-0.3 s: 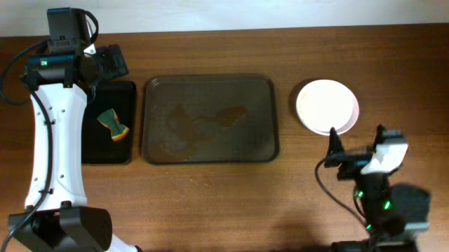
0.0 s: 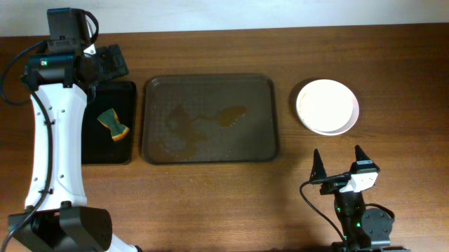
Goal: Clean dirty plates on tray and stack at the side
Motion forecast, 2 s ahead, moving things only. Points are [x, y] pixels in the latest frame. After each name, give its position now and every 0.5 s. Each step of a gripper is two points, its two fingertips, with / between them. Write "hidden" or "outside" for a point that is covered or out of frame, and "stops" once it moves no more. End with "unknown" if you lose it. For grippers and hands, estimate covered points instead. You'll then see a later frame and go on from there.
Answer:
robot's left gripper: [79, 74]/[117, 62] [79, 75]/[117, 63] [89, 149]/[130, 144] [107, 158]/[146, 161] [107, 158]/[146, 161]

